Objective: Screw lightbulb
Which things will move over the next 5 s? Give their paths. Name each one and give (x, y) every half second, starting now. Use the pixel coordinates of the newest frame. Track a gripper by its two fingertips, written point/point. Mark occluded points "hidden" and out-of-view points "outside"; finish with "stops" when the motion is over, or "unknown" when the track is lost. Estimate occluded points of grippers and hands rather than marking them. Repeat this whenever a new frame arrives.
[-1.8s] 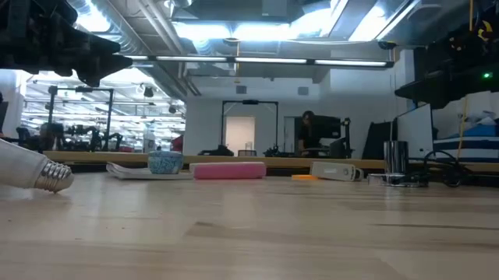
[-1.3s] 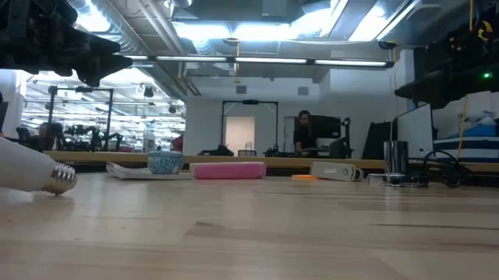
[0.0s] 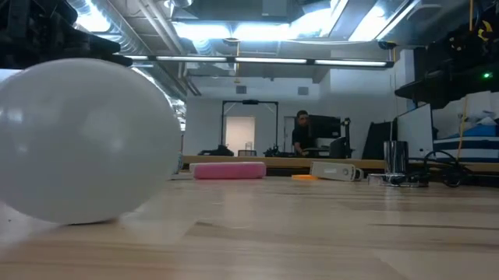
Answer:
white light bulb: (83, 141) (92, 141) (68, 139) (39, 145) (27, 166) (23, 166) (23, 166) (23, 166) (24, 166) (26, 162) (28, 147)
chrome lamp socket base: (397, 167) (397, 167) (397, 167) (397, 167) (397, 167) (397, 167) (397, 167) (397, 167) (395, 166) (372, 158) (296, 140)
black power cord: (446, 172) (446, 172) (446, 172) (446, 172) (446, 172) (446, 172) (446, 172) (446, 172) (445, 172) (429, 171) (372, 171)
robot's right gripper: (402, 78)/(407, 74) (402, 78)/(407, 74) (402, 78)/(407, 74) (401, 58)/(407, 59) (397, 46)/(400, 49) (388, 27)/(391, 31) (386, 59)/(389, 60) (397, 123)/(399, 120) (391, 140)/(392, 138) (360, 126)/(361, 126) (295, 103)/(295, 103)

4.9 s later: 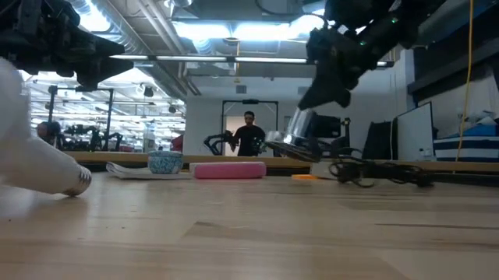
white light bulb: (25, 148) (42, 143) (60, 139) (49, 148) (38, 157) (27, 166) (27, 166) (27, 166) (27, 162) (29, 146) (33, 135)
chrome lamp socket base: (296, 138) (293, 152) (290, 166) stops
robot's left gripper: (134, 65)/(125, 52) (134, 66)/(125, 52) (134, 66)/(125, 53) (135, 67)/(127, 51) (134, 69)/(135, 52) (132, 50)/(121, 20) (135, 63)/(132, 33) (135, 56)/(130, 25) (138, 22)/outside (123, 58)/(84, 18) (80, 93)/(9, 84)
robot's right gripper: (296, 92)/(296, 92) (295, 125)/(295, 125) (284, 116)/(286, 120) (283, 111)/(285, 121) (274, 78)/(276, 89) (278, 62)/(274, 72) (277, 65)/(274, 72) (276, 73)/(274, 75) (272, 65)/(270, 68) (271, 44)/(265, 52) (276, 37)/(269, 51)

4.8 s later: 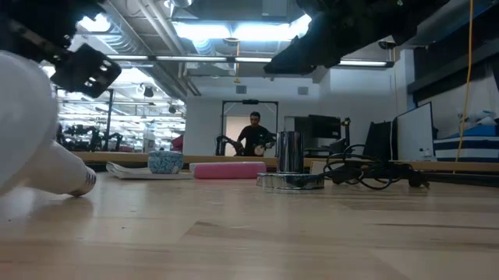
white light bulb: (30, 136) (39, 133) (39, 132) (39, 131) (69, 138) (216, 73) (274, 37) (293, 56) (302, 73) (304, 78) (303, 80)
robot's left gripper: (68, 96)/outside (93, 117)/(20, 126) (107, 158)/(30, 179) (97, 179)/(29, 194) (103, 181)/(56, 186) (214, 96)/(200, 94) (275, 47)/(276, 34) (291, 79)/(297, 68) (305, 93)/(313, 85) (303, 101)/(311, 95) (301, 69)/(308, 62)
robot's right gripper: (271, 42)/(265, 52) (281, 26)/(272, 42) (284, 17)/(275, 33) (278, 19)/(272, 34) (275, 19)/(272, 30) outside outside (338, 54)/(340, 55) (322, 70)/(326, 68) (322, 70)/(325, 69) (324, 54)/(327, 54)

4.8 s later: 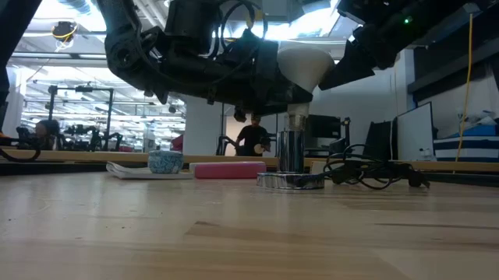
white light bulb: (303, 80) (302, 80) (301, 80) (301, 77) (301, 73) (301, 68) (299, 79) (297, 88) (298, 86) (296, 88) (293, 93)
robot's left gripper: (303, 93)/(311, 86) (294, 77)/(300, 71) (295, 77)/(302, 71) (299, 98)/(307, 91) (304, 66)/(312, 56) (300, 85)/(308, 78) (295, 106)/(302, 101) (295, 107)/(302, 102) (295, 107)/(303, 102) (295, 110)/(302, 105) (292, 117)/(299, 113)
robot's right gripper: (321, 69)/(324, 68) (334, 28)/(336, 28) (338, 27)/(336, 31) (330, 57)/(333, 57) (329, 54)/(336, 56) (328, 55)/(335, 55) (325, 49)/(331, 51) (325, 51)/(332, 52) (327, 68)/(335, 69) (322, 68)/(330, 70) (323, 70)/(330, 72)

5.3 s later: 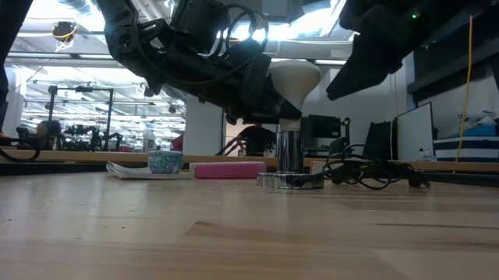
black power cord: (370, 173) (370, 173) (371, 173) (372, 173) (373, 173) (373, 173) (373, 173) (371, 173) (384, 174) (391, 173) (411, 172)
robot's right gripper: (331, 73)/(332, 81) (330, 120)/(326, 126) (328, 147)/(325, 148) (336, 155)/(335, 155) (353, 166)/(352, 165) (357, 167)/(354, 166) (334, 161)/(330, 158) (327, 176)/(324, 173) (331, 178)/(331, 178) (346, 185)/(346, 185) (379, 178)/(379, 178)

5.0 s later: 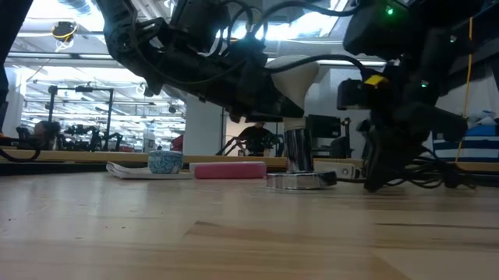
black power cord: (411, 172) (404, 170) (400, 168) (401, 168) (401, 172) stops
robot's right gripper: (379, 178)/(379, 178) (360, 170)/(359, 170) (332, 157)/(331, 154) (329, 157)/(326, 150) (347, 153)/(342, 148) (406, 132)/(397, 128) (407, 30)/(407, 31) (376, 76)/(376, 85) (345, 118)/(347, 125) (339, 127)/(339, 128) (334, 139)/(335, 139)

